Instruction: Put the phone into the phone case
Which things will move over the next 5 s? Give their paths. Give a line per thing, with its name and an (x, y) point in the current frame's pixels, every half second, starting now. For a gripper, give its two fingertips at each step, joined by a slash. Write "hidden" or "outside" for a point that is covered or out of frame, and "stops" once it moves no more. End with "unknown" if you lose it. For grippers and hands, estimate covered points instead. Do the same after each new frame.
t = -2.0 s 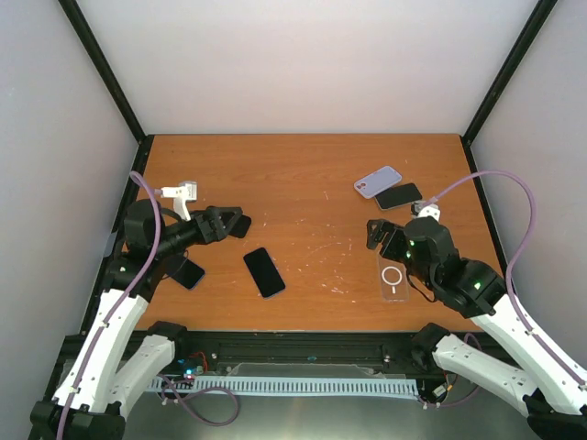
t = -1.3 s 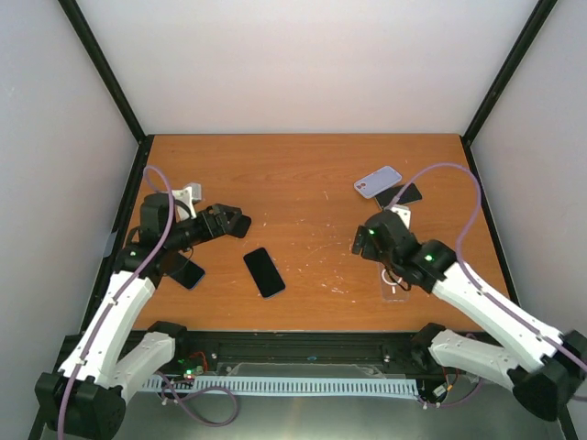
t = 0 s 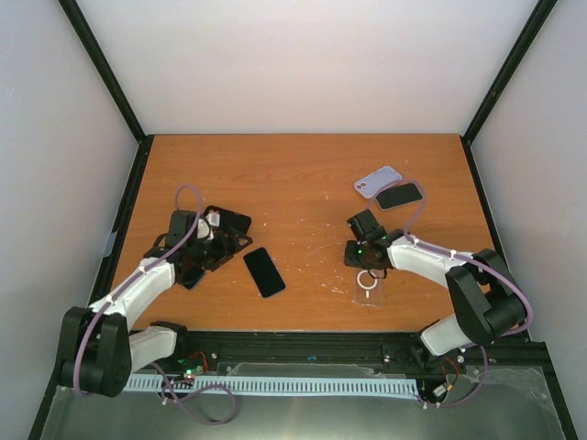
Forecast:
clear phone case: (369, 282) (339, 283) stops
black phone with silver edge: (264, 272) (264, 272) (264, 272) (264, 272) (264, 272) (264, 272) (266, 273) (286, 279) (310, 269) (338, 277) (339, 279)
robot's left gripper: (232, 254)/(250, 240) (208, 224)/(232, 214) (172, 214)/(201, 208) (155, 218)/(186, 212) (154, 218)/(185, 211) (156, 219)/(186, 212) (156, 219)/(187, 212) (171, 217)/(201, 209) (205, 225)/(230, 217) (220, 233)/(242, 226) (223, 236)/(243, 229)
robot's right gripper: (353, 258)/(355, 259) (312, 260)/(319, 260) (267, 260)/(289, 255) (249, 266)/(274, 255) (251, 274)/(275, 262) (251, 276)/(275, 263) (251, 276)/(273, 264) (271, 280)/(292, 269) (296, 265)/(320, 258) (326, 271)/(351, 267) (326, 275)/(350, 272)

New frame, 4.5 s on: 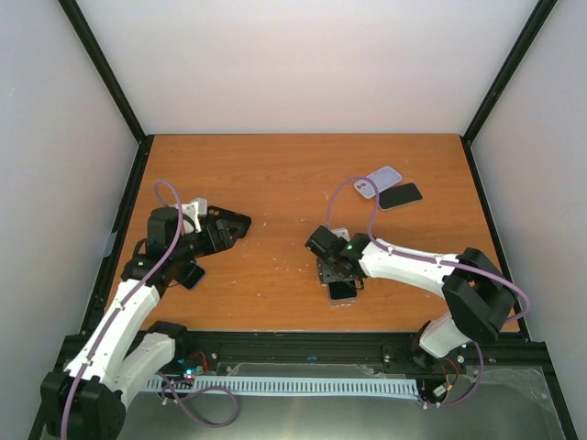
clear phone case: (339, 283) (339, 283) (339, 283) (339, 283) (339, 283) (339, 283) (324, 283) (311, 285) (305, 285) stops
black phone with silver edge: (338, 277) (339, 279) (339, 280) (339, 281) (339, 281) (339, 281) (324, 282) (311, 284) (305, 284) stops
robot's left gripper: (220, 233)/(242, 226) (223, 236)/(243, 229) (223, 235)/(244, 228) (224, 236)/(245, 229) (225, 237)/(245, 229) (225, 237)/(245, 230) (230, 239)/(249, 232) (244, 253)/(258, 246) (269, 268)/(280, 264) (271, 274)/(281, 269) (276, 277)/(284, 273)
robot's right gripper: (326, 271)/(351, 267) (326, 276)/(350, 272) (326, 277)/(351, 274) (325, 276)/(353, 272) (326, 274)/(354, 270) (327, 276)/(351, 274) (319, 274)/(341, 273) (301, 280)/(322, 279) (312, 284)/(318, 284) (310, 287)/(316, 289) (306, 284)/(322, 286)

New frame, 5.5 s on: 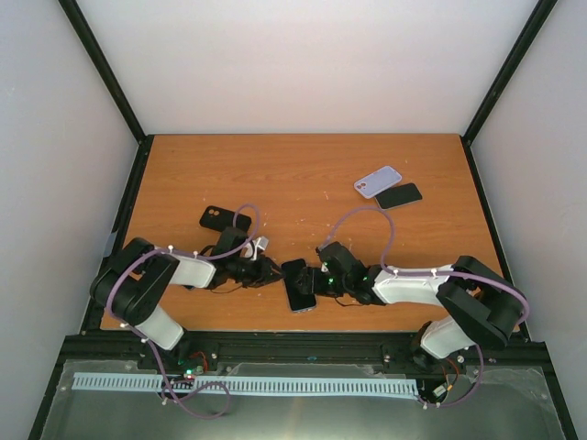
clear phone case: (298, 286) (295, 288) (295, 288) (293, 287) (289, 285) (285, 283) (286, 283) stops
black phone with silver edge: (298, 285) (295, 287) (295, 287) (293, 286) (289, 285) (284, 283) (286, 283) stops
robot's right gripper: (293, 282)/(311, 285) (289, 277)/(306, 281) (299, 283)/(312, 286) (289, 277)/(303, 283) (286, 275)/(299, 281) (280, 271)/(292, 277) (288, 278)/(293, 280) (287, 278)/(294, 280) (288, 278)/(292, 280) (290, 276)/(294, 278) (288, 273)/(294, 276)

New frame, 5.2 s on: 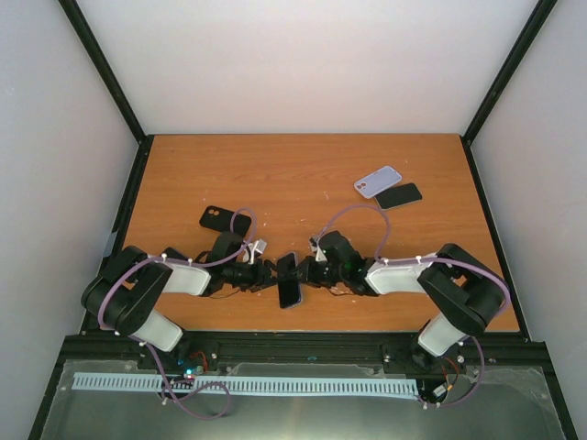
clear phone case: (290, 280) (298, 266) (303, 254) (303, 246) (304, 247) (301, 254) (298, 254) (297, 249) (299, 245) (304, 244) (311, 242)
black phone with silver edge: (290, 280) (298, 266) (303, 254) (303, 245) (304, 247) (301, 254) (298, 254) (297, 248) (299, 244) (304, 243) (311, 242)
robot's left gripper: (277, 281)/(286, 277) (269, 260)/(280, 256) (283, 269)/(285, 266) (287, 267)/(288, 266) (288, 265)/(288, 265) (289, 263)/(289, 261) (291, 262)/(291, 261) (290, 252)/(291, 251) (291, 250)/(291, 249) (284, 249)/(292, 244) (238, 241)/(260, 224)
robot's right gripper: (290, 274)/(293, 275) (306, 254)/(308, 254) (309, 246)/(309, 247) (311, 241)/(311, 242) (310, 240)/(311, 243) (304, 250)/(305, 251) (302, 251)/(307, 256) (304, 263)/(309, 267) (310, 268)/(311, 269) (316, 266)/(317, 267) (318, 254)/(320, 255)

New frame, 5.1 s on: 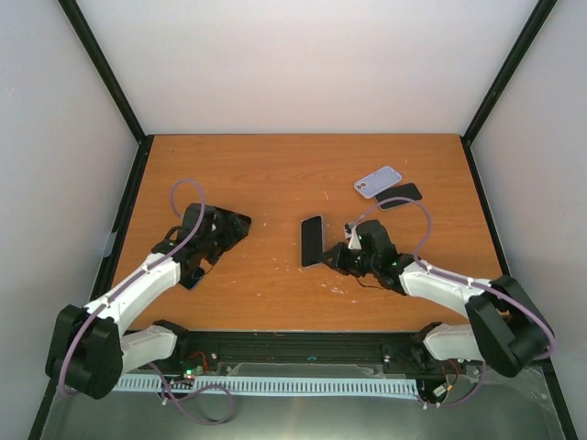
black phone with blue edge: (182, 269) (178, 272) (176, 274) (176, 274) (178, 273) (190, 268) (230, 262) (253, 267) (259, 264) (260, 265) (268, 264)
robot's left gripper: (225, 245)/(247, 225) (195, 263)/(214, 238) (173, 263)/(192, 236) (162, 282)/(181, 255) (166, 282)/(183, 260) (176, 273)/(192, 253) (222, 266)/(240, 250) (245, 270)/(264, 255) (252, 270)/(270, 254) (252, 271)/(270, 255) (249, 265)/(271, 245)
robot's right gripper: (320, 257)/(322, 258) (324, 260)/(329, 263) (324, 250)/(345, 259) (325, 249)/(347, 259) (325, 248)/(348, 258) (325, 248)/(347, 258) (308, 256)/(326, 261) (278, 271)/(290, 272) (268, 280)/(275, 281) (268, 278)/(271, 278) (274, 278)/(276, 278)

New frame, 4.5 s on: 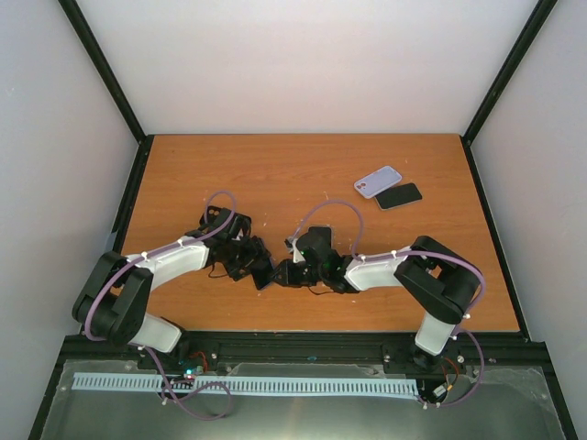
black phone with blue edge: (260, 265) (269, 264) (278, 262) (282, 261) (290, 253) (306, 241) (314, 239) (310, 242) (300, 250) (290, 258) (283, 261)
black phone case: (226, 222) (226, 222) (226, 222) (226, 222) (229, 219) (249, 232) (270, 254) (279, 264) stops
robot's left gripper: (252, 271)/(270, 255) (248, 264)/(271, 244) (210, 240)/(223, 223) (211, 233)/(220, 221) (216, 224)/(217, 224) (228, 229)/(228, 229) (259, 250)/(259, 250) (266, 261)/(280, 257) (259, 255)/(278, 243) (255, 260)/(272, 249) (257, 263)/(273, 251)
robot's right gripper: (268, 278)/(271, 278) (275, 278)/(277, 278) (286, 277)/(288, 278) (289, 277)/(291, 277) (296, 270)/(297, 270) (310, 259)/(312, 259) (323, 256)/(325, 256) (314, 261)/(316, 261) (303, 269)/(305, 269) (295, 274)/(297, 274) (287, 275)/(288, 276)

